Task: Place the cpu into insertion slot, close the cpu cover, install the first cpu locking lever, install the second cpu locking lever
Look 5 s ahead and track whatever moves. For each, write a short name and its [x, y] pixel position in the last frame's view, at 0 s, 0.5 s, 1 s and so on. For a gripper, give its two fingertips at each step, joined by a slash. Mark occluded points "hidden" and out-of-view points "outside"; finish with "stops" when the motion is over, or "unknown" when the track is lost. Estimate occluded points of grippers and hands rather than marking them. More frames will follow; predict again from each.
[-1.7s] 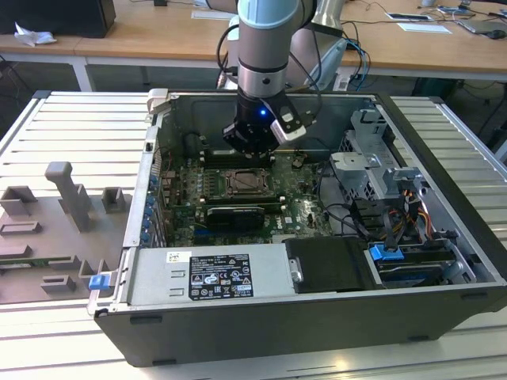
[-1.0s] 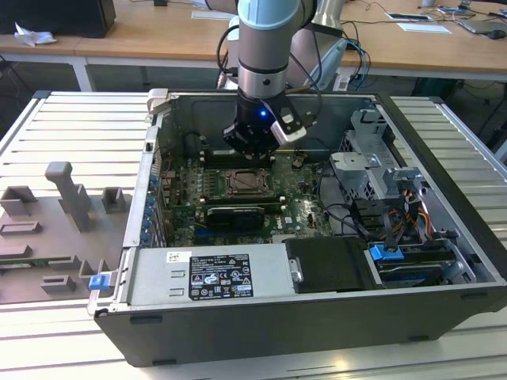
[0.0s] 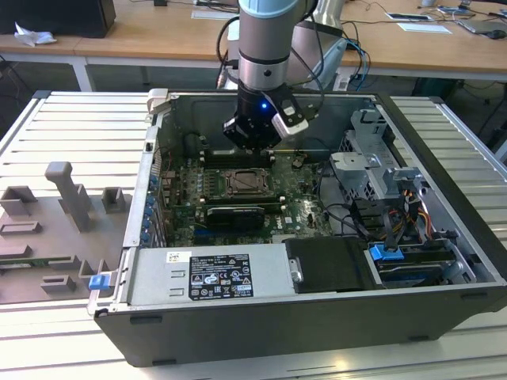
gripper: [256, 163]/[256, 163] [256, 162]/[256, 162] [256, 165]/[256, 165] [256, 165]/[256, 165] [257, 164]/[256, 164] [257, 162]/[256, 162] [257, 163]/[256, 163] [257, 162]/[256, 162] [256, 164]/[256, 164] [256, 167]/[256, 167] [255, 175]/[254, 175]

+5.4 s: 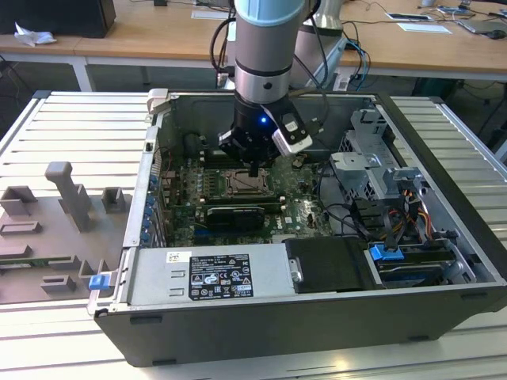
gripper: [254, 178]/[254, 178] [254, 183]/[254, 183] [249, 187]/[249, 187] [241, 189]/[241, 189] [240, 193]/[239, 193] [236, 193]/[236, 193] [232, 195]/[232, 195] [228, 196]/[228, 196] stops

